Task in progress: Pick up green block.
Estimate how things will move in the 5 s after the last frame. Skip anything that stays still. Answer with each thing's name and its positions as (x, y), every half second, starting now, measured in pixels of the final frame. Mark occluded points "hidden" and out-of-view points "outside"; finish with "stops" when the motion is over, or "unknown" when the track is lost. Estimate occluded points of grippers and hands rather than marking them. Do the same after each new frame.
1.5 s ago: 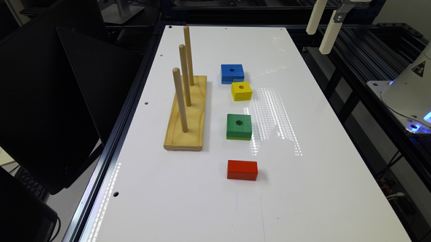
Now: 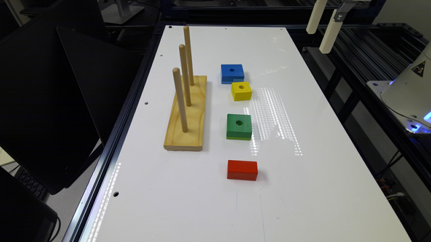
gripper: (312, 31) (311, 30) (296, 31) (265, 40) (261, 41) (251, 38) (241, 43) (234, 54) (232, 54) (230, 54) (231, 58)

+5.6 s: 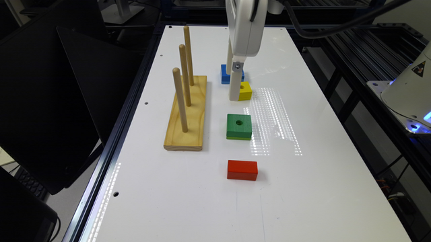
gripper: (227, 73) (229, 80) (230, 87) (230, 95) (228, 102) (228, 109) (227, 111) (226, 112) (226, 117) stops

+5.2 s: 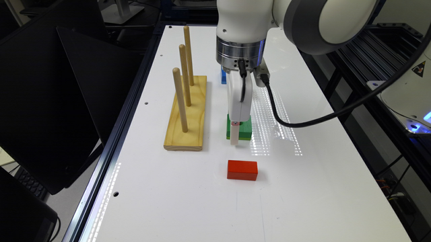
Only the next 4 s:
green block: (239, 126) (240, 127) (240, 127) (240, 127) (238, 120) (240, 107) (243, 93) (247, 80) (252, 66)
gripper: (227, 118) (228, 120) (228, 120) (228, 120) (226, 113) (227, 105) (229, 89) (232, 83) (239, 58)

